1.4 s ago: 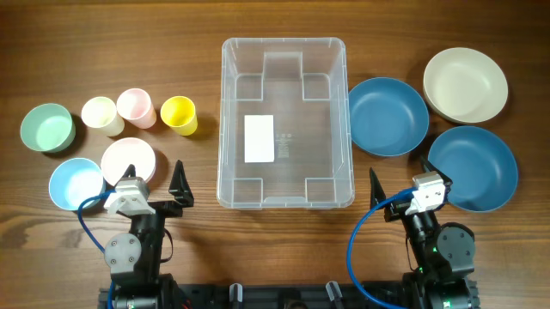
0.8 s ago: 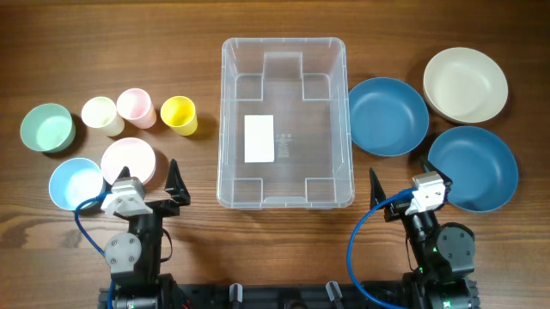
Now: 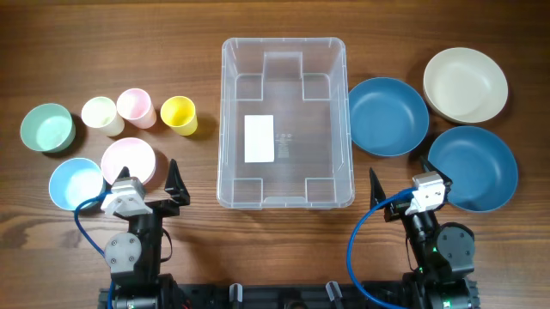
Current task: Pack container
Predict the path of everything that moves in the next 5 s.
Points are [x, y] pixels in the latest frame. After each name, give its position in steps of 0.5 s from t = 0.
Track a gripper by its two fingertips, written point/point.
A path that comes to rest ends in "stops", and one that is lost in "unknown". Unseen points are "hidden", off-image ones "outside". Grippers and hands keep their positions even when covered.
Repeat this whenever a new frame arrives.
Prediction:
large dark blue bowl: [473, 169] [473, 169] [473, 169] [473, 169] [473, 169] [473, 169] [473, 169] [473, 169] [469, 167] [465, 164] [456, 160]
robot's left gripper: [128, 168]/[172, 161] [128, 168]/[172, 161] [128, 168]/[172, 161] [128, 168]/[172, 161] [134, 168]/[173, 159] [125, 142]/[166, 125] [132, 140]/[172, 124] stops
robot's right gripper: [373, 168]/[419, 158] [373, 168]/[419, 158] [373, 168]/[419, 158] [373, 168]/[419, 158] [377, 166]/[418, 165] [387, 140]/[433, 147] [444, 129]/[486, 162] [512, 170]/[529, 217] [476, 183]/[491, 223] [474, 198]/[479, 211] [470, 200]/[470, 200]

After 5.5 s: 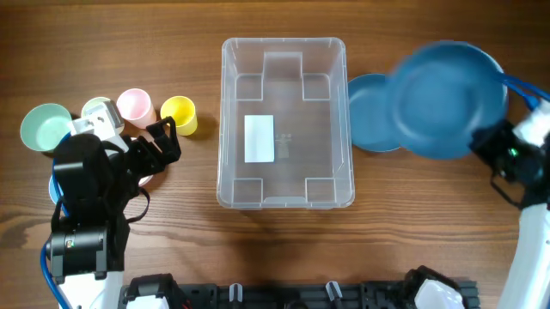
clear plastic bin: [285, 123] [285, 123] [285, 123] [285, 123] [285, 123] [285, 123] [281, 124] [275, 124] stops
large dark blue bowl: [446, 100] [309, 76] [285, 110] [285, 110] [285, 110] [285, 110] [280, 110] [273, 111] stops
large dark blue bowl: [382, 113] [382, 113] [382, 113] [382, 113] [382, 113] [381, 108] [374, 109] [347, 105] [295, 83] [273, 86] [270, 104]
robot's right gripper: [472, 130]/[473, 130] [343, 69]/[344, 69] [320, 80]/[330, 80] [431, 50]/[458, 67] [408, 115]/[428, 131] [394, 132]/[406, 141] [399, 139]/[400, 140] [410, 109]/[410, 109] [368, 61]/[368, 61] [309, 90]/[319, 90] [388, 121]/[388, 121]

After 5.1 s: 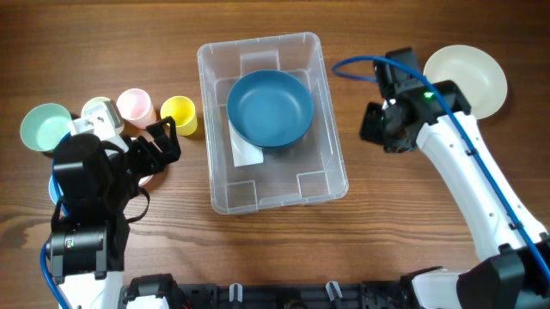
clear plastic bin: [272, 124] [263, 124] [263, 124] [263, 124] [263, 124] [263, 124] [263, 124] [263, 124] [266, 124] [287, 125] [292, 125]
large dark blue bowl: [270, 108] [267, 109] [267, 109] [267, 109] [267, 109] [267, 109] [267, 109] [267, 109] [270, 110] [287, 109] [291, 109]
large cream bowl: [465, 82] [465, 82] [465, 82] [462, 81] [452, 74] [416, 76] [342, 91] [268, 106] [271, 107] [288, 107] [292, 106]
robot's right gripper: [378, 137]/[378, 137] [335, 166]/[337, 166] [396, 76]/[418, 87] [470, 100]/[486, 121] [461, 121]/[462, 122] [453, 59]/[453, 59] [315, 92]/[315, 92] [311, 70]/[312, 70] [317, 97]/[317, 97] [340, 92]/[340, 92] [357, 49]/[387, 53]

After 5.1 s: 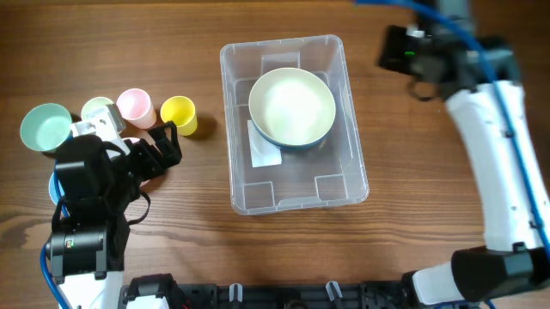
yellow cup: [180, 115] [180, 115] [180, 115] [180, 115] [180, 115] [179, 113] hidden hidden [316, 180] [319, 180] [323, 179]
robot's left gripper: [133, 142]/[173, 126] [137, 153]/[176, 134] [156, 91]/[197, 73] [171, 110]/[209, 94] [188, 110]/[204, 103] [194, 107]/[194, 107] [203, 83]/[203, 83] [307, 143]/[307, 143] [332, 184]/[332, 184] [330, 180]/[341, 186] [298, 99]/[305, 101]
robot's right gripper: [395, 52]/[429, 63] [416, 117]/[452, 133] [390, 169]/[418, 182] [387, 166]/[416, 178] [387, 167]/[416, 179] [387, 167]/[416, 179] [392, 159]/[420, 173] [412, 157]/[438, 175] [409, 156]/[435, 175] stops

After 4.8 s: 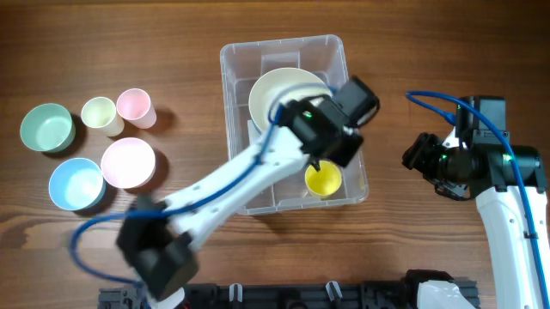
pink cup: [137, 108] [137, 108] [137, 108] [137, 108] [137, 108] [137, 108] [137, 109] [151, 97] hidden hidden [321, 173]
robot's left gripper: [332, 135]/[348, 146] [292, 138]/[292, 138] [291, 149]/[291, 149] [282, 144]/[282, 144] [283, 144]/[283, 144] [136, 86]/[175, 71] [141, 107]/[166, 95] [161, 97]/[161, 97] [262, 112]/[262, 112] [329, 170]/[329, 170] [326, 174]/[336, 180]
robot's right gripper: [407, 157]/[433, 175] [407, 157]/[433, 175] [407, 158]/[433, 176] [407, 159]/[433, 177] [407, 159]/[433, 177] [407, 160]/[434, 177] [407, 160]/[434, 178] [407, 161]/[434, 178] [406, 161]/[434, 178] [452, 161]/[474, 185] [457, 166]/[480, 190]

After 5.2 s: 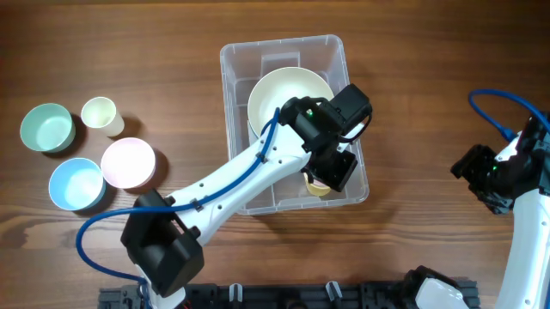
cream cup: [102, 116] hidden [102, 116] [102, 116] [102, 116] [104, 116] [106, 116] hidden [315, 179] stops
robot's left gripper: [319, 170]/[343, 183] [183, 91]/[213, 87] [127, 96]/[157, 83] [119, 101]/[154, 85] [91, 110]/[122, 90] [117, 106]/[118, 104] [147, 85]/[147, 85] [301, 143]/[301, 143] [331, 178]/[332, 178] [295, 149]/[336, 172] [101, 120]/[145, 96]
robot's right gripper: [456, 169]/[478, 191] [417, 173]/[418, 173] [361, 172]/[362, 172] [394, 163]/[403, 166] [416, 153]/[434, 161] [416, 156]/[434, 164] [427, 148]/[444, 158] [457, 155]/[472, 168] [457, 155]/[472, 168] [457, 155]/[472, 168] [452, 154]/[468, 166]

